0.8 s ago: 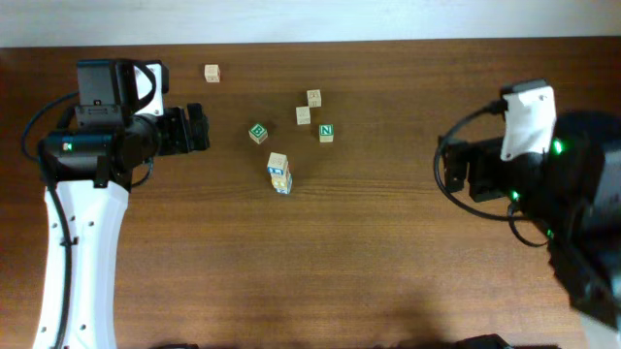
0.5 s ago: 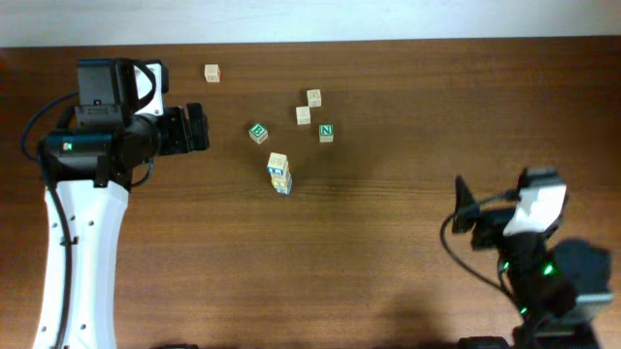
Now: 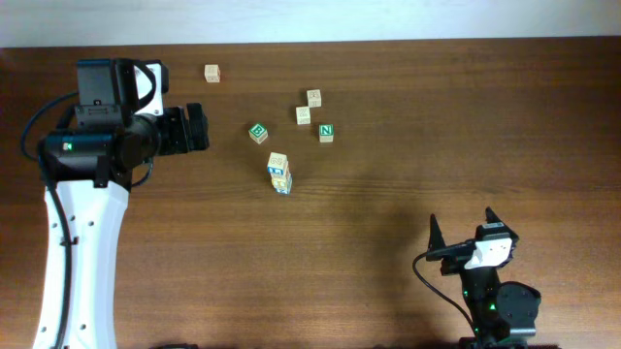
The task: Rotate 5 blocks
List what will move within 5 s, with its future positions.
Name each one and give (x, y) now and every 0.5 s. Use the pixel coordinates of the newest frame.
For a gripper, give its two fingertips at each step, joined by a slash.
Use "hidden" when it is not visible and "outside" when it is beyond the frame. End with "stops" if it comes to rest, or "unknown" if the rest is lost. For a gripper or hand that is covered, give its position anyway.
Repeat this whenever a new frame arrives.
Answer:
robot's left gripper: (154, 128)/(208, 121) (154, 128)/(208, 121) (152, 128)/(207, 121) (148, 159)/(206, 163) (146, 207)/(204, 209) (149, 219)/(204, 221) stops

